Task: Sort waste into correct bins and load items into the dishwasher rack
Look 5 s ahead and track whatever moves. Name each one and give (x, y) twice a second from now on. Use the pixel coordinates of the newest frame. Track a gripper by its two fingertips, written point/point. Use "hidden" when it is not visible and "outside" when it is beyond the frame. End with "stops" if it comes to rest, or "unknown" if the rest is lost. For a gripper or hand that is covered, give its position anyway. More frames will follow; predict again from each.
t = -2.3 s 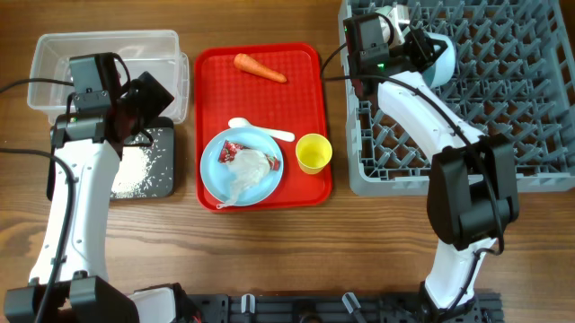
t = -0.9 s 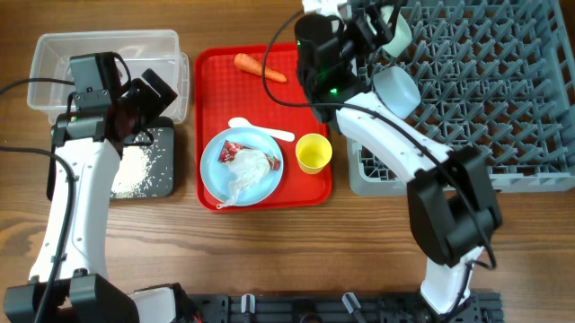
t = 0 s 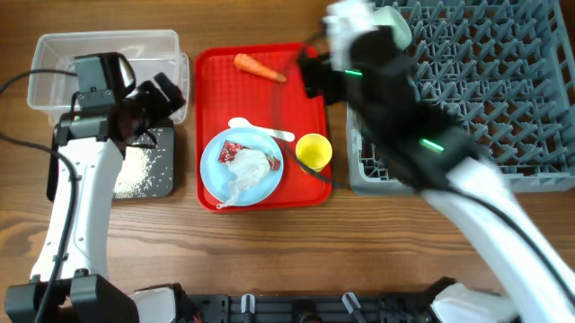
crumpled white napkin: (245, 173) (245, 173) (244, 174) (240, 176) (235, 177) (214, 144) (199, 120) hidden hidden (108, 100) (106, 101)
robot's left gripper: (146, 117)/(182, 92) (175, 112)/(214, 99) (228, 135)/(264, 147) (239, 152)/(269, 170) (252, 153)/(253, 154) (242, 126)/(242, 126) (155, 61)/(156, 61) (105, 43)/(146, 29) (118, 34)/(123, 31) (81, 48)/(109, 34) (143, 78)/(176, 68)
robot's right gripper: (311, 53)/(370, 30) (271, 104)/(312, 93) (342, 67)/(385, 71) (351, 77)/(396, 78) (351, 78)/(396, 79) (351, 79)/(397, 80) (351, 80)/(397, 81) (350, 83)/(395, 84) stops

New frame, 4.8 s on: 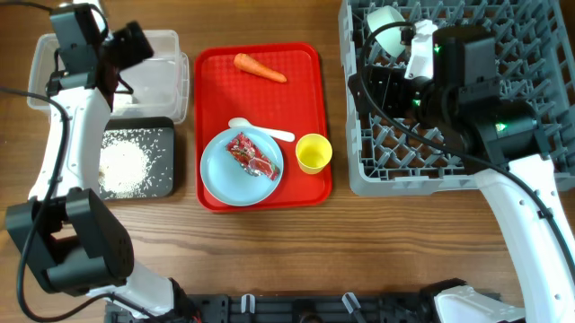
red wrapper: (252, 155) (252, 156) (252, 157) (252, 158) (254, 159) (254, 160) (240, 118) (147, 84) (114, 79) (101, 80) (89, 82)
robot's left gripper: (110, 52)/(148, 38) (198, 110)/(233, 104) (223, 143)/(250, 132) (229, 154)/(256, 144) (234, 149)/(251, 143) (243, 145)/(243, 145) (236, 111)/(236, 111) (116, 77)/(116, 77) (75, 68)/(90, 52) (112, 49)/(144, 23) (237, 12)/(278, 4)

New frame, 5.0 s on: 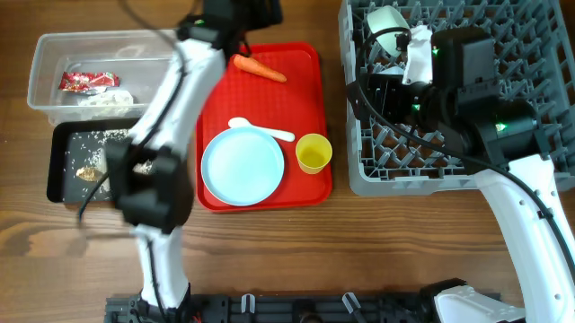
carrot: (259, 68) (260, 69) (261, 69) (261, 69) (261, 69) (261, 69) (243, 74) (214, 64) (148, 100) (89, 153) (108, 150)
robot's left gripper: (237, 12)/(278, 4) (243, 54)/(278, 39) (234, 62)/(270, 45) (235, 64)/(267, 39) (252, 76)/(274, 53) (257, 77)/(268, 66) (239, 79)/(241, 78) (222, 79)/(224, 78) (83, 106)/(86, 104) (97, 160)/(98, 157) (102, 162)/(111, 142)

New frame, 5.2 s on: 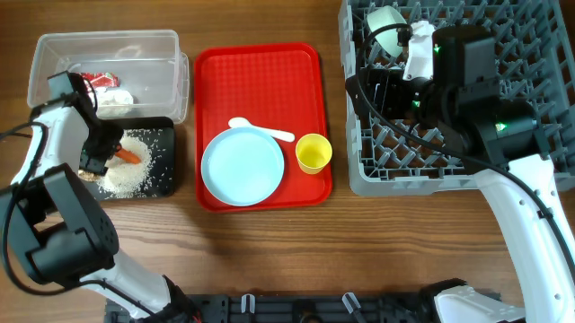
yellow cup: (314, 153) (314, 153) (314, 153) (314, 153) (312, 153) (303, 142) (288, 92) (280, 71) (279, 67) (326, 69) (396, 109)
robot's left gripper: (101, 170)/(112, 147) (162, 107)/(190, 95) (270, 125)/(296, 133) (283, 128)/(305, 137) (292, 143)/(299, 147) (289, 147)/(290, 147) (273, 72)/(273, 72) (275, 72)/(275, 72) (275, 64)/(275, 64) (275, 61)/(275, 61) (223, 64)/(237, 61)
robot's right gripper: (348, 87)/(394, 85) (350, 85)/(398, 84) (414, 75)/(466, 82) (413, 79)/(465, 86) (413, 79)/(465, 86) (407, 82)/(457, 89) (330, 70)/(353, 47) (278, 90)/(284, 57) (275, 80)/(282, 59) (317, 62)/(327, 48) (395, 117)/(423, 121)

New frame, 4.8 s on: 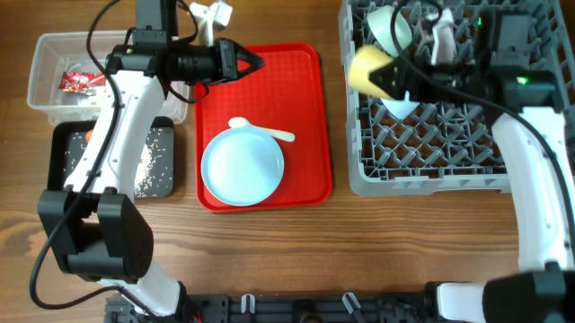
yellow cup: (373, 73) (413, 135) (418, 146) (411, 145) stops
robot's left gripper: (252, 64)/(258, 63) (181, 64)/(211, 58) (156, 57)/(190, 49) (78, 72)/(120, 44) (61, 84)/(100, 52) stops
robot's right gripper: (373, 84)/(395, 85) (418, 141)/(451, 149) (409, 141)/(440, 147) (399, 139)/(444, 146) (385, 111)/(431, 112) (300, 153)/(337, 135) (280, 157)/(311, 136) (299, 149)/(330, 132) (295, 139)/(325, 123) (289, 133)/(317, 118) (278, 130)/(306, 117)

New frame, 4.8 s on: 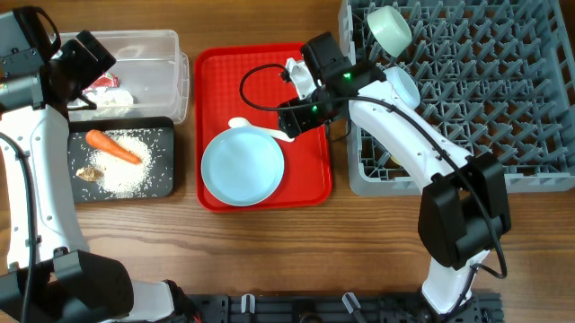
light blue plate: (242, 166) (242, 166) (242, 166) (242, 166) (242, 166) (243, 160) (263, 131) (317, 59) hidden (512, 22) (486, 29)
robot's right gripper: (280, 128)/(308, 114) (270, 137)/(298, 124) (261, 144)/(289, 132) (254, 144)/(284, 136) (269, 159)/(296, 156) (284, 155)/(285, 155) (283, 151)/(283, 151) (369, 61)/(370, 61) (548, 18)/(549, 19) (524, 26)/(525, 26) (495, 35)/(495, 35)

